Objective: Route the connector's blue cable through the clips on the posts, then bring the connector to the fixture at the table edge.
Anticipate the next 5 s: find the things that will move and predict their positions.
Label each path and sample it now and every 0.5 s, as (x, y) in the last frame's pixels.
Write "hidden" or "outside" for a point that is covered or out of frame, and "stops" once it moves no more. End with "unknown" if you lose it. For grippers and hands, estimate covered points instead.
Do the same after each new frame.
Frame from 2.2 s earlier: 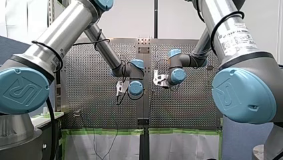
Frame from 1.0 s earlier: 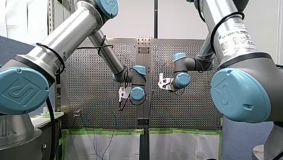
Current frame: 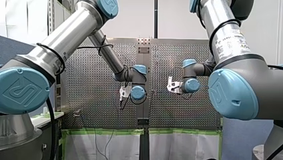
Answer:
robot's left gripper: (140, 93) (141, 93) (142, 91) (141, 91) (141, 89) (139, 87) (138, 87) (138, 87) (139, 89) (140, 89) (141, 90)
robot's right gripper: (178, 90) (181, 90) (183, 90) (184, 91) (184, 91) (183, 92) (183, 89) stops

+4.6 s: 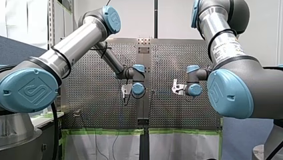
robot's left gripper: (140, 89) (141, 90) (141, 91) (142, 91) (142, 92) (143, 95) (143, 92) (145, 94) (146, 94) (149, 90) (152, 91)

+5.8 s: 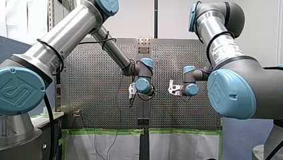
robot's left gripper: (151, 91) (150, 92) (149, 93) (149, 93) (149, 93) (147, 88) (144, 81) (142, 74) (134, 71) (130, 79) (125, 78)

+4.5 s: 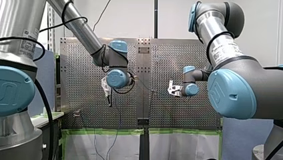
thin blue cable: (120, 104) (120, 104) (121, 101) (122, 98) (124, 94) (125, 91) (127, 90) (127, 92) stops
robot's left gripper: (130, 79) (125, 78) (119, 86) (118, 87) (117, 88) (116, 88) (114, 89) (113, 90) (112, 91) stops
robot's right gripper: (177, 93) (178, 92) (184, 84) (189, 73) (195, 61) (199, 51) (207, 53) (209, 60) (206, 64) (208, 64) (213, 66)

